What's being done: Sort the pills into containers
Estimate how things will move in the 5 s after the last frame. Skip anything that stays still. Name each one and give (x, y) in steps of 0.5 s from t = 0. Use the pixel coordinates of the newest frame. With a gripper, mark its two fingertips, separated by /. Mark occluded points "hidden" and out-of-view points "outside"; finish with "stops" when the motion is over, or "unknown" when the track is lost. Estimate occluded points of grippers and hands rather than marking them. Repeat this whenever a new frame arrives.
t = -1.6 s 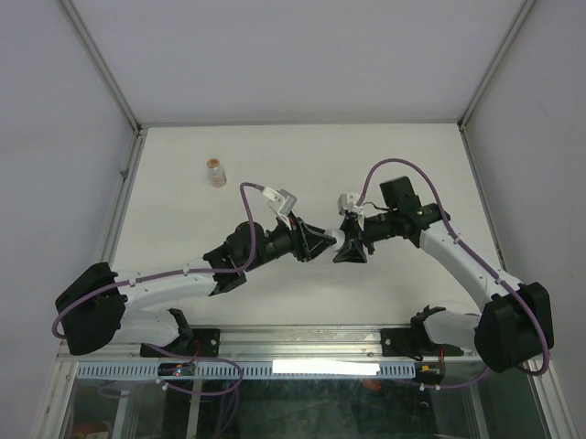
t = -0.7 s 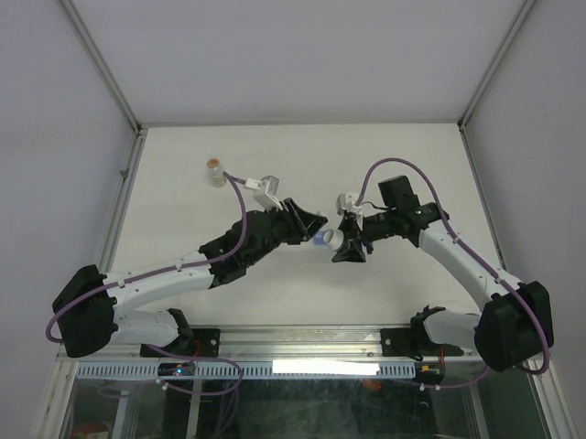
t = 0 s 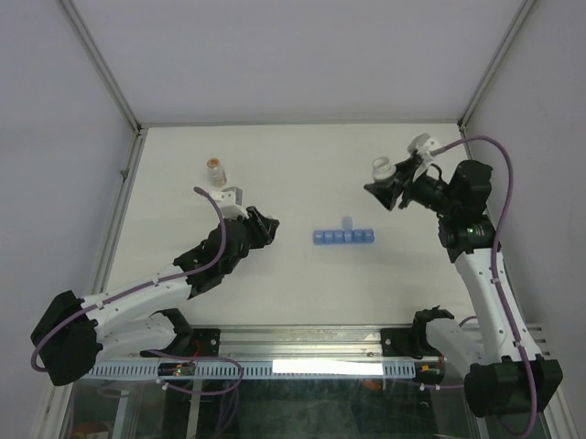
white pill bottle: (385, 174) (384, 179) (381, 188) (371, 222) (369, 230) (368, 228) hidden hidden hidden hidden hidden
robot's left gripper: (267, 223)/(276, 221) (245, 230)/(255, 228) (242, 234)/(252, 233) (237, 238)/(255, 234) (264, 239)/(282, 248) (287, 245)/(304, 258) stops
robot's right gripper: (365, 184)/(376, 171) (373, 170)/(380, 153) (368, 202)/(374, 188) (366, 237)/(369, 222) (368, 247)/(371, 233) stops

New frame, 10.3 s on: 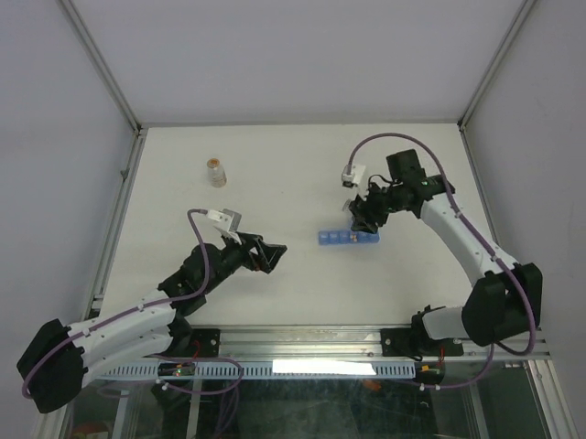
white pill bottle: (358, 211) (353, 209) (353, 214) (353, 216) (354, 216) (356, 217) (356, 219) (352, 222) (347, 224) (341, 228) (339, 232)
white bottle cap: hidden hidden hidden hidden hidden hidden (302, 227) (306, 224) (310, 221) (313, 220) (319, 224)
robot's left gripper: (261, 236)/(285, 246) (237, 239)/(268, 238) (235, 240)/(258, 239) (242, 239)/(259, 240) (246, 239)/(257, 239) (286, 227)/(293, 228) (302, 224)/(303, 227) (308, 227)/(309, 231) (308, 222)/(312, 225) (311, 221)/(315, 223) (317, 224)/(322, 226)
robot's right gripper: (353, 228)/(358, 214) (335, 221)/(336, 206) (336, 229)/(337, 212) (336, 230)/(337, 214) (337, 231)/(337, 215) (341, 230)/(341, 213) (341, 235)/(341, 218) (337, 238)/(337, 221) (333, 240)/(334, 223) (328, 243)/(328, 226) (324, 248)/(325, 231)

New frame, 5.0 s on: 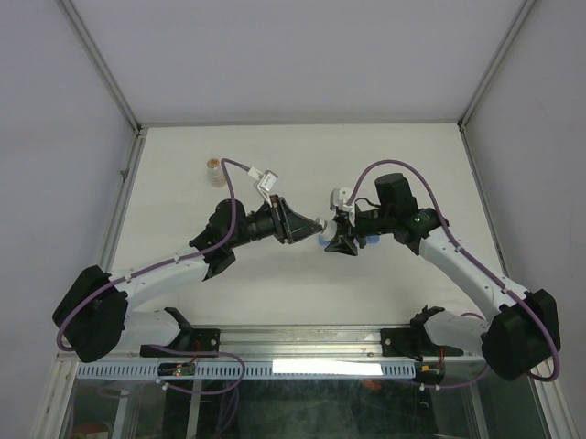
white pill bottle: (339, 232) (339, 232) (341, 236) (343, 242) stops
white bottle cap: (319, 224) (323, 225) (327, 230) (329, 239) (326, 237) (325, 236) (324, 234) (325, 234) (325, 235) stops
robot's left gripper: (317, 224)/(322, 226) (319, 225)/(325, 227) (326, 231)/(332, 234) (329, 234)/(330, 246) (328, 223)/(328, 260) (298, 222)/(310, 252) (303, 226)/(321, 236) (315, 226)/(330, 232) (322, 230)/(330, 235) (333, 235)/(335, 245) (332, 229)/(331, 264)
robot's right gripper: (324, 248)/(325, 231) (324, 247)/(326, 231) (330, 253)/(332, 238) (331, 260)/(331, 245) (325, 254)/(323, 238) (324, 254)/(323, 237) (324, 254)/(322, 238) (324, 254)/(322, 238) (324, 254)/(323, 239) (329, 262)/(327, 247) (327, 260)/(324, 244)

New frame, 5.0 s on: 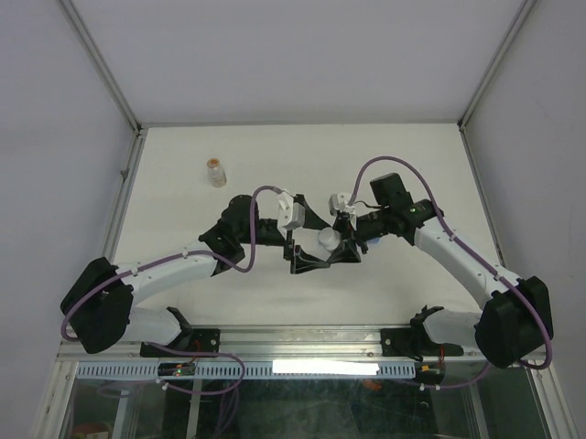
robot's left gripper: (331, 229)/(331, 264) (306, 228)/(315, 259) (297, 224)/(309, 236) (314, 227)/(330, 233) (322, 227)/(335, 233) (324, 228)/(335, 234) (325, 232)/(327, 246) (309, 221)/(317, 259) (297, 226)/(312, 237) (311, 228)/(331, 236) (322, 230)/(333, 235)

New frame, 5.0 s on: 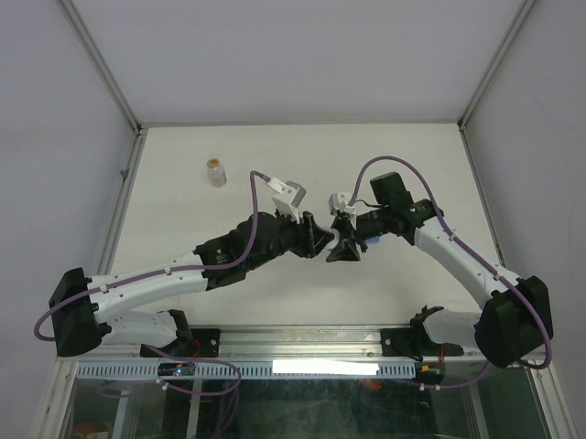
robot's left gripper: (322, 230)/(333, 235) (325, 232)/(333, 240) (330, 227)/(333, 262) (297, 237)/(312, 271) (299, 229)/(316, 241) (312, 226)/(335, 236) (322, 232)/(332, 237) (327, 232)/(329, 246) (308, 222)/(319, 257) (291, 233)/(302, 255) (293, 223)/(317, 234)

